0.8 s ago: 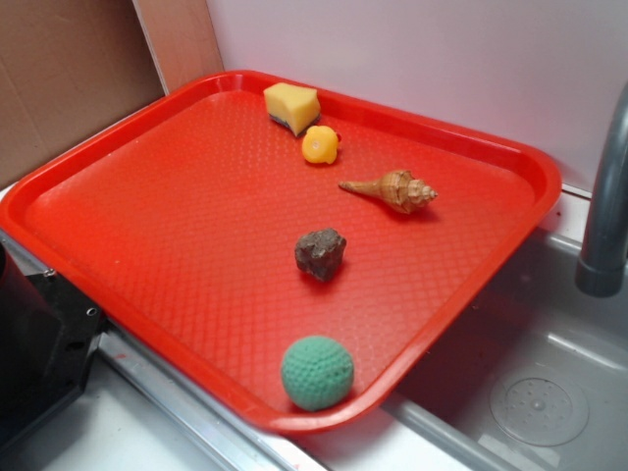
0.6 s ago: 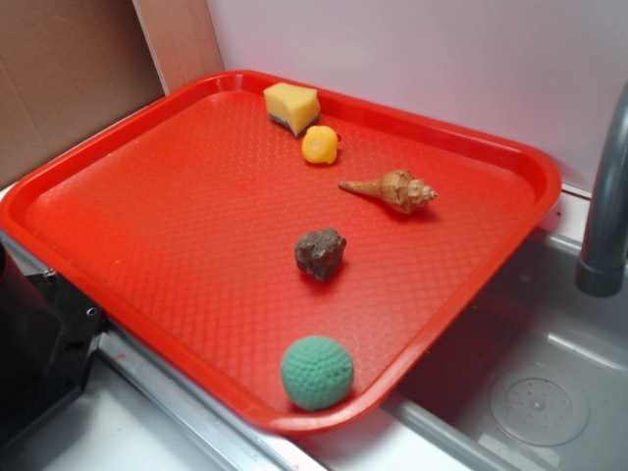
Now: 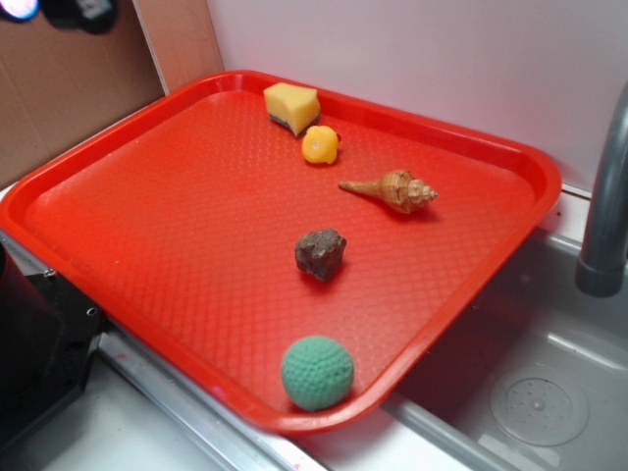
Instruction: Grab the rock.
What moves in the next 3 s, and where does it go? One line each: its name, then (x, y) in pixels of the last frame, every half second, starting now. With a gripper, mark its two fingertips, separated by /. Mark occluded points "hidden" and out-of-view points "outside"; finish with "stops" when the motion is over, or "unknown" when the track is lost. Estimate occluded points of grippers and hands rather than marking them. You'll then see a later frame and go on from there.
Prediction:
dark brown rock: (320, 254) (320, 254) (320, 254) (332, 261) (294, 212) (240, 148) (186, 84)
robot's right gripper: (44, 25)/(104, 33) (161, 121)/(235, 125) (260, 216)/(337, 226) (305, 283)/(380, 302) (316, 282)/(381, 297) (291, 259)/(336, 282) (194, 116)/(235, 133)

